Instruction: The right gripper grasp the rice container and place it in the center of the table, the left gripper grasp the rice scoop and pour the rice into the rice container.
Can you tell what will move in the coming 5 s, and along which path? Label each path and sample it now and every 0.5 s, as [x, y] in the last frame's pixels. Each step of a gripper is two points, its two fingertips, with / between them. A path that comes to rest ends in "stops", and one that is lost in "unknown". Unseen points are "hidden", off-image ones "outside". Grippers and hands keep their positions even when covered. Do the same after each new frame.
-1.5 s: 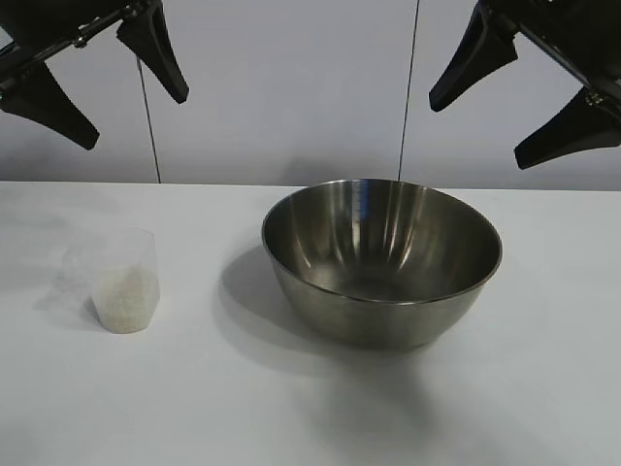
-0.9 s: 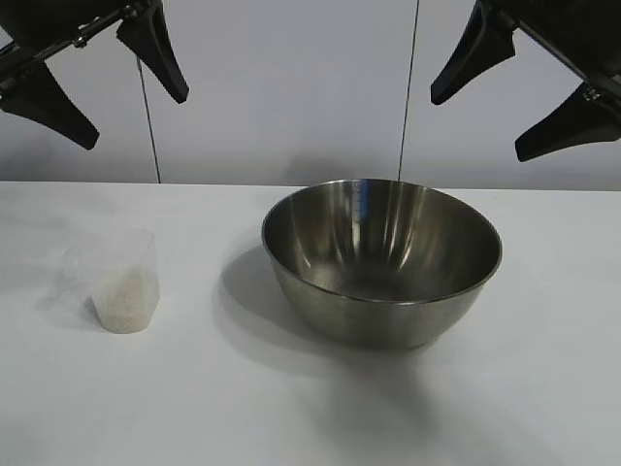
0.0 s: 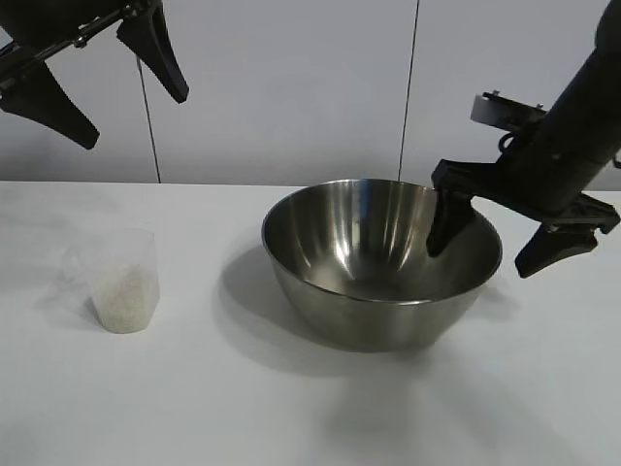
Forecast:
stainless steel bowl: [381, 262] [378, 263] [374, 265] [374, 266] [374, 266] [357, 267] [306, 286] [299, 292] stops
right gripper: [433, 253]/[521, 274] [444, 260]/[501, 272] [456, 266]/[480, 269] [465, 258]/[481, 259] [465, 256]/[481, 257] [450, 259]/[466, 260] [405, 268]/[422, 268] [395, 267]/[412, 266] [349, 164]/[436, 182] [457, 59]/[550, 61] outside

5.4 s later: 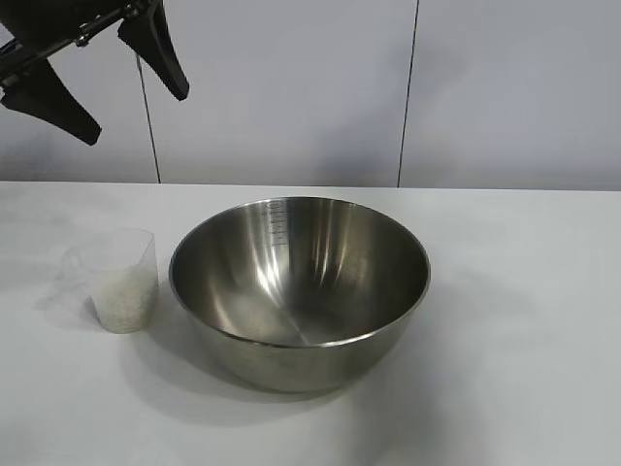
left gripper: [95, 142]/[184, 97] [91, 142]/[180, 102] [88, 142]/[177, 105] [88, 142]/[177, 105] [89, 139]/[177, 105] [116, 110]/[195, 81] [104, 125]/[159, 90] [87, 146]/[116, 105] [74, 181]/[84, 136] [70, 247]/[73, 205] [65, 312]/[61, 273]

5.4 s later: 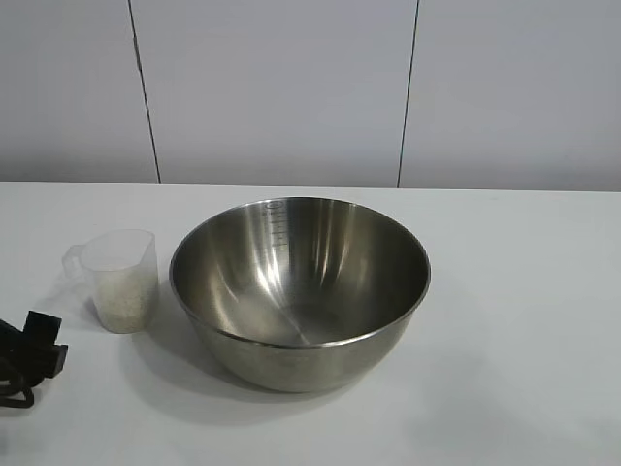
clear plastic measuring cup: [118, 280] [118, 280] [118, 280] [120, 279] [109, 279] [97, 282] [103, 233] [139, 173] [219, 136] [273, 170] [280, 189]
left gripper: [62, 359]/[53, 322] [71, 342]/[71, 309] [64, 328]/[74, 298] [75, 311]/[80, 279] [84, 297]/[71, 264] [91, 301]/[65, 261] [92, 254]/[70, 207] [120, 198]/[111, 139] [179, 171]/[213, 91] [205, 207]/[287, 129] [205, 213]/[297, 152]

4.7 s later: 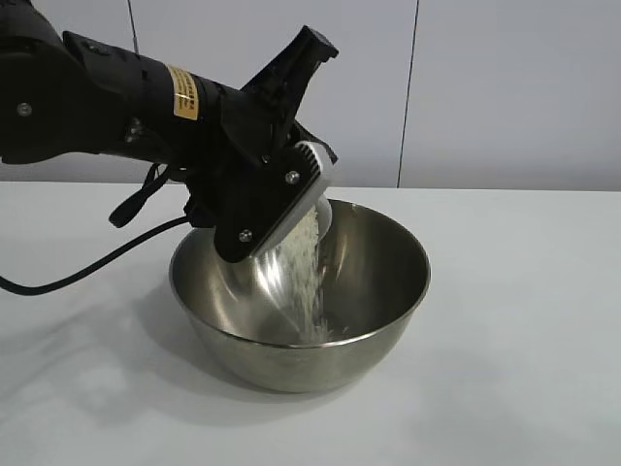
clear plastic measuring cup: [277, 197] [281, 184] [265, 180] [287, 175] [320, 138] [297, 74] [162, 87] [108, 187] [118, 264] [115, 279] [123, 284]
left gripper: [204, 225]/[294, 161] [206, 207]/[299, 146] [192, 199]/[289, 150] [215, 208]/[312, 134] [272, 170]/[325, 94] [286, 84]/[267, 33] [149, 90]/[124, 51] [92, 197]/[70, 167] [107, 270]/[89, 240] [105, 283]/[92, 253] [102, 293]/[99, 262]

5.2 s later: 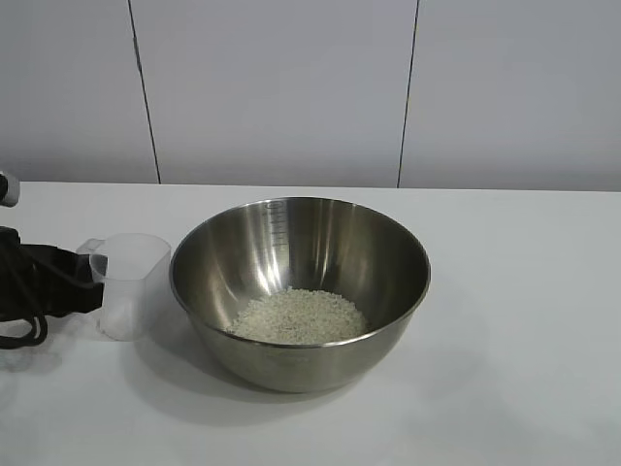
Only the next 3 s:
left gripper: [100, 296]/[103, 265] [62, 348]/[74, 309] [19, 319]/[43, 274] [45, 194]/[27, 139] outside outside outside

